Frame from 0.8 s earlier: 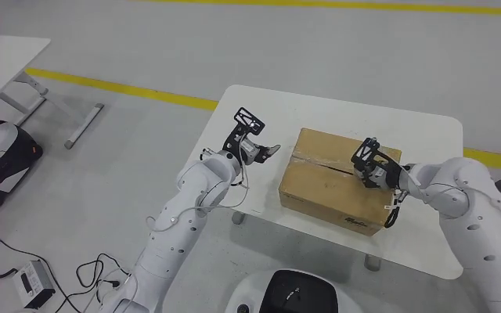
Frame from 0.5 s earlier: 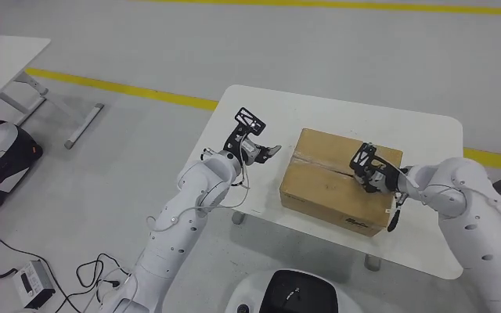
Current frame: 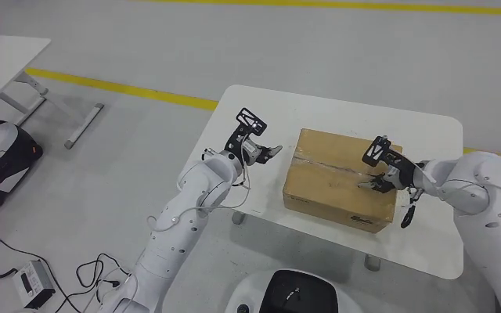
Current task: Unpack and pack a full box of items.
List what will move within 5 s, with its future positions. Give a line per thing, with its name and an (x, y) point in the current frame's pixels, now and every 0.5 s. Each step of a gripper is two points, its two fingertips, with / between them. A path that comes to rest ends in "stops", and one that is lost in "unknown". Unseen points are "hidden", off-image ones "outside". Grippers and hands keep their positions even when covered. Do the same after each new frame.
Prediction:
robot's left gripper: (247, 121)/(283, 151) (247, 121)/(283, 151) (246, 121)/(283, 151) (248, 120)/(284, 150) (249, 119)/(285, 150) (248, 120)/(285, 151) (248, 121)/(284, 151) (249, 121)/(285, 151) (237, 117)/(276, 144) stops
robot's right gripper: (358, 190)/(384, 155) (370, 185)/(398, 151) (357, 189)/(365, 175) (367, 167)/(367, 167) (366, 178)/(366, 177) (371, 180)/(371, 180) (367, 191)/(385, 168) (381, 179)/(404, 158) (350, 159)/(350, 159) (318, 163)/(318, 162) (317, 156)/(317, 156)

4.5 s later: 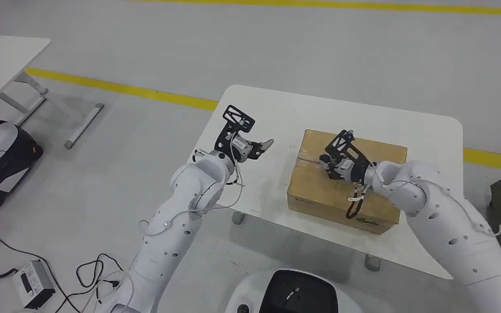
robot's right gripper: (318, 163)/(318, 162) (317, 156)/(317, 156) (334, 150)/(334, 150) (340, 174)/(340, 174) (368, 159)/(369, 159) (365, 175)/(365, 174) (434, 145)/(434, 145) (454, 159)/(455, 159) (477, 177)/(478, 177) (477, 177)/(478, 177) (456, 177)/outside

